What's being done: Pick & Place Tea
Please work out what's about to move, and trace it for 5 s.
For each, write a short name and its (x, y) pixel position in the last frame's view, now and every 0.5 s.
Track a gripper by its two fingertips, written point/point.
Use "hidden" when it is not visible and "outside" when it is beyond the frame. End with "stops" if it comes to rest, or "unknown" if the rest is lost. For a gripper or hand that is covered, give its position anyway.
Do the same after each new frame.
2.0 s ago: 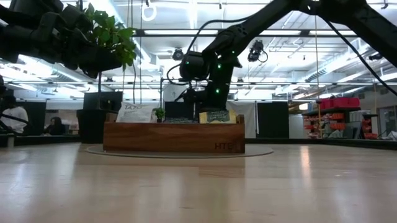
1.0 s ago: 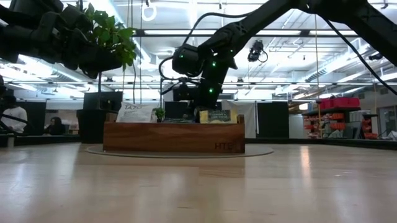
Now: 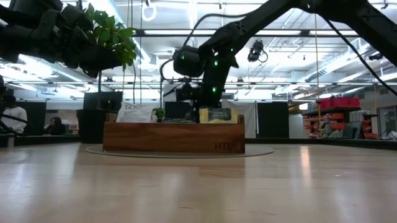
robot's left gripper: (122, 63)/(117, 57) (122, 64)/(117, 58) (122, 64)/(117, 57) (124, 65)/(121, 58) (124, 67)/(123, 61) (136, 64)/(136, 64) (158, 83)/(158, 83) (178, 97)/(178, 97) (180, 120)/(180, 120) (186, 122)/(183, 120) (185, 138)/(181, 137)
robot's right gripper: (195, 140)/(195, 140) (178, 109)/(178, 109) (181, 109)/(181, 109) (188, 92)/(188, 92) (197, 89)/(197, 89) (212, 88)/(212, 88) (227, 95)/(227, 95) (240, 107)/(240, 107) (245, 113)/(245, 113) stops

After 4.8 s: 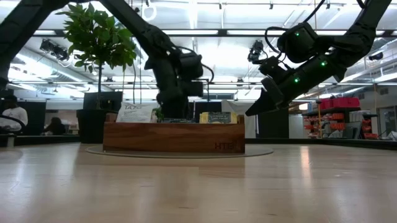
dark green tea packet: hidden hidden hidden hidden hidden (202, 108) (213, 93) (224, 79) (224, 76) (223, 76) (224, 71)
robot's left gripper: (187, 133)/(184, 131) (189, 144)/(185, 146) (189, 140)/(187, 142) (190, 139)/(190, 139) (192, 124)/(192, 124) (203, 105)/(203, 105) (223, 86)/(223, 86) (231, 73)/(231, 73) (234, 69)/(234, 69) (230, 71)/(230, 71) (224, 81)/(223, 83)
robot's right gripper: (246, 114)/(246, 114) (247, 115)/(247, 115) (247, 116)/(247, 116) (248, 118)/(248, 118) (248, 117)/(248, 117) (242, 103)/(243, 103) (239, 64)/(238, 70) (234, 53)/(229, 72) (226, 62)/(224, 78) (226, 68)/(225, 73) (224, 71)/(224, 71)

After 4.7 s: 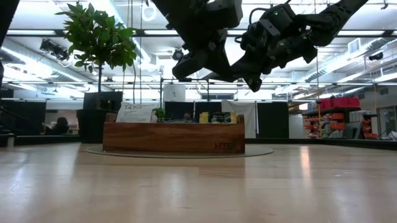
dark green tea packet: (222, 76) (225, 66) (228, 56) (229, 47) (209, 49) (199, 48) (195, 46) (187, 69) (180, 93) (179, 101) (179, 111)
robot's left gripper: (230, 74)/(230, 74) (234, 59)/(233, 60) (209, 34)/(209, 31) (184, 40)/(184, 36) (184, 42)/(183, 37) (184, 45)/(183, 40) (183, 41)/(183, 40) (180, 53)/(180, 53) (169, 82)/(169, 82) (168, 90)/(168, 90) (169, 99)/(169, 99)
robot's right gripper: (225, 73)/(225, 73) (227, 71)/(227, 71) (240, 53)/(240, 53) (236, 39)/(236, 39) (211, 43)/(211, 43) (202, 36)/(202, 36) (199, 37)/(199, 37) (200, 47)/(200, 50) (211, 54)/(210, 61) stops

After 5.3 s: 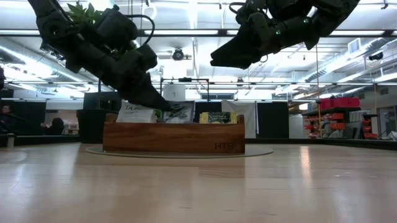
dark green tea packet: (178, 120) (177, 124) stops
robot's left gripper: (169, 108)/(169, 108) (169, 109)/(169, 109) (170, 109)/(170, 107) (173, 86)/(173, 84) (157, 100)/(158, 98) (147, 109)/(152, 101) (153, 121)/(160, 114) (155, 134)/(162, 131) (150, 140)/(156, 139) (150, 143)/(154, 142) (151, 142)/(151, 142)
robot's right gripper: (211, 55)/(211, 63) (212, 56)/(211, 63) (212, 57)/(211, 64) (212, 59)/(212, 65) (220, 68)/(219, 73) (223, 76)/(222, 80) (223, 77)/(223, 81) (224, 77)/(223, 81) (225, 79)/(223, 83) stops

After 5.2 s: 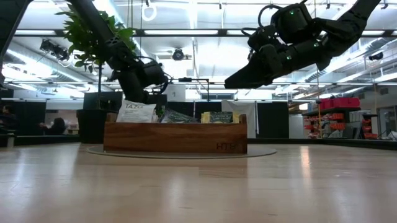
dark green tea packet: hidden hidden hidden (200, 110) (215, 94) (218, 93) (221, 92) (222, 82) (215, 72) (198, 73) (179, 97)
robot's left gripper: (153, 140)/(153, 140) (168, 124)/(168, 124) (185, 111)/(185, 111) (199, 95)/(199, 95) (214, 76)/(214, 76) (215, 75)/(215, 75) (224, 70)/(224, 69) (214, 37)/(214, 37) (176, 34)/(176, 34) (148, 43)/(148, 42) (136, 43)/(136, 42)
robot's right gripper: (225, 82)/(224, 86) (226, 85)/(226, 89) (226, 86)/(227, 90) (224, 82)/(226, 87) (227, 88)/(228, 92) (227, 88)/(227, 88) (230, 91)/(230, 91) (235, 78)/(235, 78) (229, 65)/(229, 65) (214, 64)/(214, 64) (191, 84)/(191, 84)

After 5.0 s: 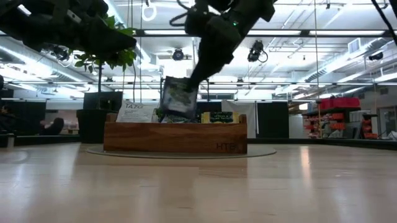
dark green tea packet: (179, 97) (177, 105) (178, 122) stops
robot's left gripper: (136, 43)/(136, 42) (135, 46)/(135, 45) (135, 46)/(135, 46) (137, 50)/(136, 49) (136, 45)/(135, 44) (125, 60)/(115, 50) (61, 81)/(34, 57) outside outside outside outside
robot's right gripper: (191, 84)/(191, 84) (188, 92)/(188, 92) (187, 110)/(187, 110) (183, 101)/(183, 103) (178, 70)/(176, 74) (208, 37)/(206, 43) (223, 41)/(219, 49) (221, 52)/(219, 58) (222, 67)/(221, 71) (225, 72)/(224, 76) (225, 70)/(224, 74)

